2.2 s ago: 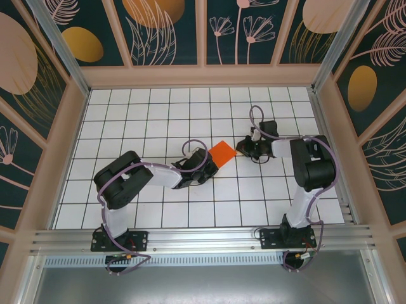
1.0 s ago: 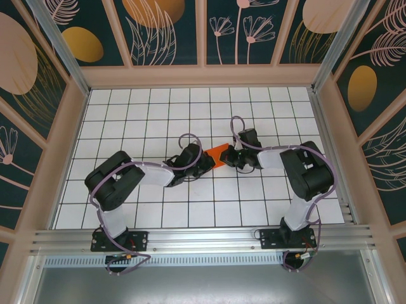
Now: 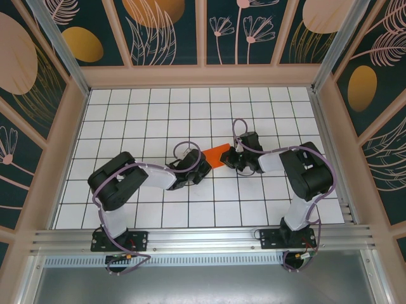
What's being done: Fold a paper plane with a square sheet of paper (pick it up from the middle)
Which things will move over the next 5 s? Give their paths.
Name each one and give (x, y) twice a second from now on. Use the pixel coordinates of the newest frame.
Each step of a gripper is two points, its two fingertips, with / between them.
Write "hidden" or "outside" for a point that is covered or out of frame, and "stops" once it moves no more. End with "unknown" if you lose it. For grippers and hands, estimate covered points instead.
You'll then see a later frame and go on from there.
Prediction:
robot's left gripper: (208, 167)/(208, 167) (197, 171)/(197, 171) (180, 168)/(181, 167) (160, 154)/(173, 145) (144, 152)/(162, 140) (148, 152)/(166, 141) (163, 154)/(178, 145) (182, 166)/(193, 159) (192, 171)/(201, 165) (191, 169)/(201, 162) (194, 168)/(202, 162)
robot's right gripper: (220, 160)/(221, 160) (221, 160)/(221, 160) (221, 159)/(222, 160) (209, 150)/(211, 150) (195, 157)/(197, 157) (209, 159)/(216, 159) (219, 150)/(227, 152) (218, 146)/(225, 148) stops

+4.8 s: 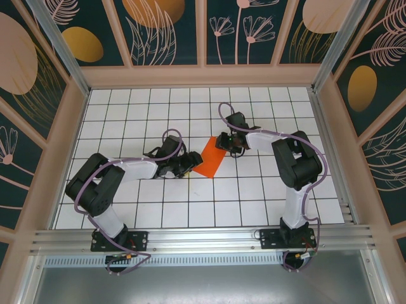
robot's left gripper: (191, 170)/(201, 162) (194, 168)/(203, 161) (192, 169)/(202, 161) (192, 169)/(203, 162) (194, 168)/(204, 161) (191, 168)/(202, 161) (193, 167)/(203, 162) (202, 161)/(210, 156) (208, 160)/(215, 155) stops
robot's right gripper: (219, 146)/(225, 148) (219, 146)/(225, 148) (219, 146)/(225, 148) (219, 146)/(225, 148) (219, 146)/(225, 148) (219, 146)/(225, 148) (219, 146)/(225, 148) (219, 146)/(225, 148) (220, 146)/(225, 148) (221, 145)/(226, 148) (220, 158)/(225, 161)

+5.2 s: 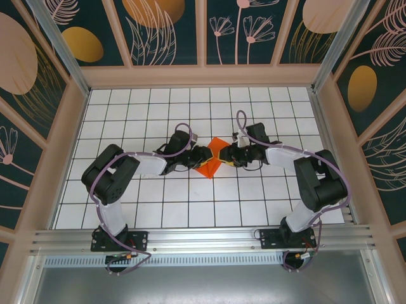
robot's left gripper: (209, 159)/(213, 156) (209, 159)/(213, 156) (209, 159)/(212, 157) (211, 161)/(213, 159) (213, 161)/(216, 159) (211, 163)/(214, 161) (211, 164)/(214, 162) (210, 166)/(213, 164) stops

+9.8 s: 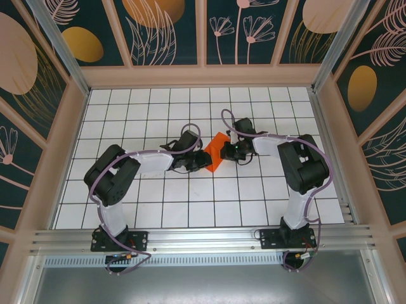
robot's left gripper: (206, 165)/(211, 163) (214, 158)/(217, 156) (213, 162)/(216, 160) (212, 163)/(216, 161) (211, 163)/(214, 162) (211, 164)/(214, 163) (210, 164)/(213, 162) (210, 164)/(213, 163) (210, 164)/(212, 163) (209, 154)/(211, 153) (208, 162)/(210, 161)
robot's right gripper: (221, 157)/(222, 157) (221, 157)/(222, 157) (221, 156)/(222, 157) (221, 156)/(222, 156) (220, 156)/(221, 156) (219, 155)/(222, 156) (220, 151)/(223, 151) (217, 155)/(219, 156) (217, 160)/(218, 161) (214, 164)/(216, 164) (214, 168)/(216, 168)

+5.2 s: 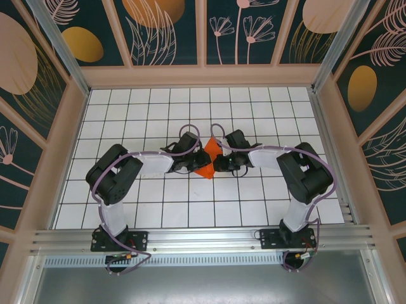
robot's left gripper: (207, 162)/(210, 161) (205, 162)/(208, 161) (206, 156)/(209, 155) (204, 156)/(207, 154) (198, 151)/(201, 150) (207, 153)/(208, 152) (207, 160)/(207, 160) stops
robot's right gripper: (215, 168)/(216, 168) (215, 168)/(216, 168) (215, 168)/(216, 168) (215, 168)/(216, 168) (215, 168)/(216, 168) (215, 168)/(216, 168) (215, 168)/(217, 168) (210, 166)/(211, 166) (208, 172)/(209, 172) (210, 175)/(210, 175) (210, 176)/(210, 176)

